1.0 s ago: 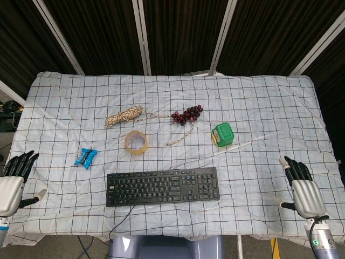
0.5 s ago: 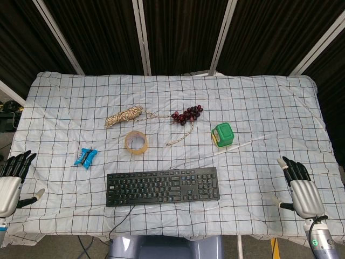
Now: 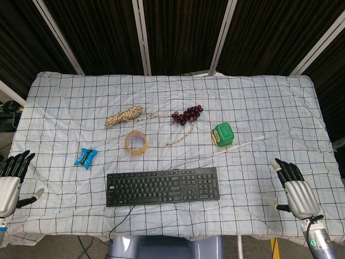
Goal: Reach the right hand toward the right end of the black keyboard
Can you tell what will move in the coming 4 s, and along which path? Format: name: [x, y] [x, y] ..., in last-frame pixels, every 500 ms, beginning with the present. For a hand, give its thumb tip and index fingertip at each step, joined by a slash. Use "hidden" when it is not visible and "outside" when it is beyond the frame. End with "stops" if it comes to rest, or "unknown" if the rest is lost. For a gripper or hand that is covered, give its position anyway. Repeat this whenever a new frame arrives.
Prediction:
right hand: [268, 200]/[271, 160] [255, 200]/[251, 165] [234, 196]/[223, 167] [220, 201]/[206, 176] [221, 205]/[208, 183] [222, 204]/[211, 183] [224, 203]/[214, 183] [225, 202]/[215, 182] [242, 194]/[237, 165]

